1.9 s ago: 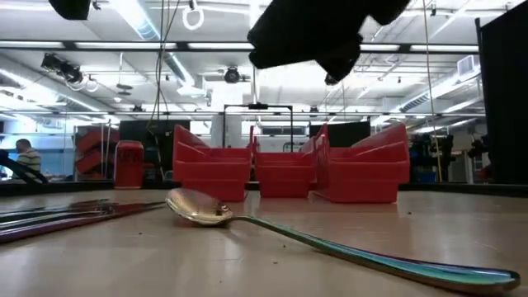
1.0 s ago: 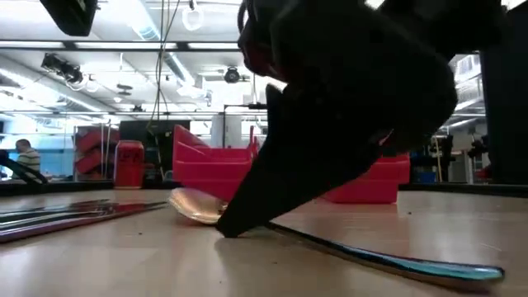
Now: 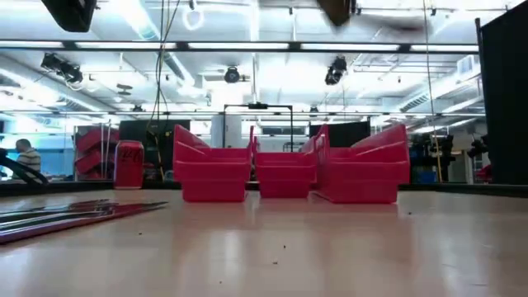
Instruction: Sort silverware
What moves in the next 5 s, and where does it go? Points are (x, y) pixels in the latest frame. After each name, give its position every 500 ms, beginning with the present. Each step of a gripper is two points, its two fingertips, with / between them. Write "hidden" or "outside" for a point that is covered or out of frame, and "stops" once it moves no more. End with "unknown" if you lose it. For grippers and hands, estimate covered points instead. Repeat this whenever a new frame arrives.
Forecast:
iridescent spoon: (348, 15) hidden (266, 65) (230, 109) hidden hidden hidden hidden hidden hidden hidden
left gripper: (68, 30)/(85, 31) (70, 28)/(86, 29) (77, 30)/(92, 31) (70, 27)/(87, 28) (70, 30)/(87, 32) (70, 33)/(87, 36) (76, 69)/(91, 70) (83, 113)/(97, 113) (93, 145)/(113, 141) (73, 155)/(98, 151) (34, 162)/(65, 160)
right gripper: (341, 24)/(336, 20) (276, 21)/(272, 16) (259, 60)/(257, 55) (226, 106)/(224, 101) outside outside outside (342, 54)/(337, 50) (331, 66)/(323, 60) (336, 66)/(328, 59) (358, 64)/(343, 61)

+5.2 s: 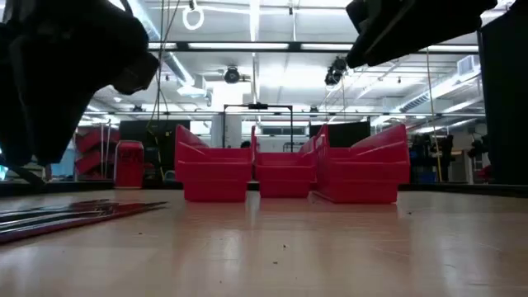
iridescent table knife: (45, 214) (45, 214) (71, 220) (93, 225) stops
iridescent table knife: (66, 224) (66, 224) (94, 231) (118, 237) stops
iridescent table knife: (56, 219) (56, 219) (83, 225) (104, 230) stops
iridescent table knife: (40, 210) (40, 210) (67, 215) (89, 219) stops
left gripper: (16, 165)/(50, 163) (0, 196)/(25, 193) (26, 212)/(71, 188) (48, 224)/(107, 186) (55, 224)/(103, 193) (65, 220)/(102, 202) (92, 209)/(131, 197) (80, 219)/(117, 214) (73, 209)/(103, 213) (78, 193)/(102, 209) (96, 195)/(127, 210)
right gripper: (370, 64)/(350, 64) (384, 76)/(363, 77) (394, 76)/(371, 78) (401, 77)/(378, 79) stops

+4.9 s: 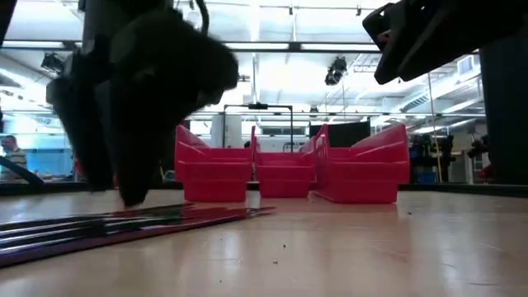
iridescent table knife: (94, 225) (99, 224) (98, 224) (98, 224) (102, 225) (104, 223) (105, 219) (105, 215) (116, 180) (120, 68) (323, 12)
iridescent table knife: (120, 237) (128, 239) stops
iridescent table knife: (106, 230) (116, 230) stops
iridescent table knife: (89, 218) (89, 218) (89, 218) (89, 218) (95, 219) (99, 219) (103, 219) (106, 219) (111, 217) stops
left gripper: (101, 191)/(132, 205) (76, 210)/(107, 227) (68, 216)/(93, 230) (61, 221)/(79, 234) (63, 225)/(75, 235) (70, 224)/(80, 232) (79, 220)/(90, 226) (89, 216)/(99, 220) (120, 193)/(129, 197) (163, 76)/(171, 78) outside
right gripper: (405, 79)/(380, 82) (403, 79)/(377, 82) (405, 81)/(379, 84) (406, 84)/(382, 86) (406, 84)/(382, 86) (406, 83)/(382, 86) (405, 83)/(382, 85) (405, 83)/(382, 85) (406, 83)/(384, 85) (437, 12)/(417, 15) outside

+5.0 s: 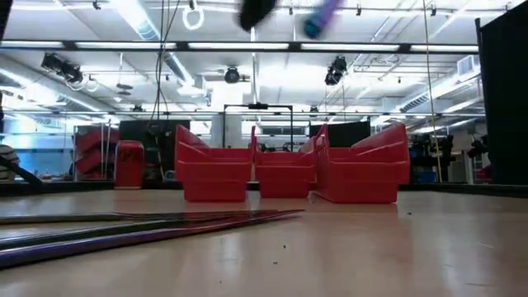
iridescent table knife: (323, 12) (334, 63) (350, 115) (386, 169) (422, 223) (429, 233) (429, 233) (424, 233) (402, 233) (397, 232) (409, 232)
left gripper: outside outside (337, 86)/(345, 80) (335, 52)/(340, 44) (333, 18)/(335, 7) (315, 38)/(328, 15) (345, 115)/(369, 92) (417, 174)/(447, 167) (397, 212)/(410, 212) (405, 137)/(424, 132) (407, 182)/(426, 174)

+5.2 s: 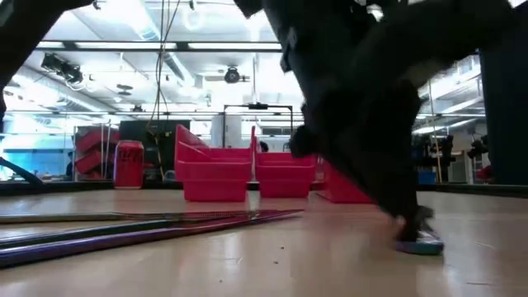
iridescent table knife: (418, 232) (428, 233) (429, 234) (397, 238) (384, 239) (375, 239) (335, 238) (271, 234) (219, 231) stops
left gripper: (407, 231)/(424, 223) (419, 198)/(435, 195) (418, 178)/(432, 180) (363, 213)/(376, 215) (368, 204)/(380, 205) (393, 197)/(404, 199) (344, 203)/(355, 206) (235, 157)/(246, 158) (143, 119)/(153, 118) (117, 113)/(128, 112) (94, 120)/(107, 118)

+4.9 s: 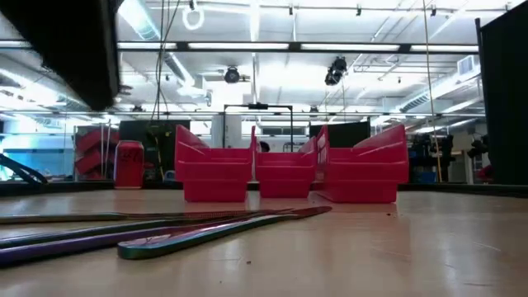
iridescent table knife: (111, 217) (111, 217) (111, 217) (111, 217) (112, 217) (121, 219) (144, 223) stops
left gripper: (96, 109)/(107, 107) (90, 164)/(104, 163) (94, 198)/(107, 197) (104, 218)/(114, 217) (87, 187)/(101, 186) (99, 219)/(113, 219) (127, 213)/(139, 214) (158, 174)/(165, 176) (128, 178)/(143, 175) (113, 205)/(132, 202) (116, 240)/(137, 241)

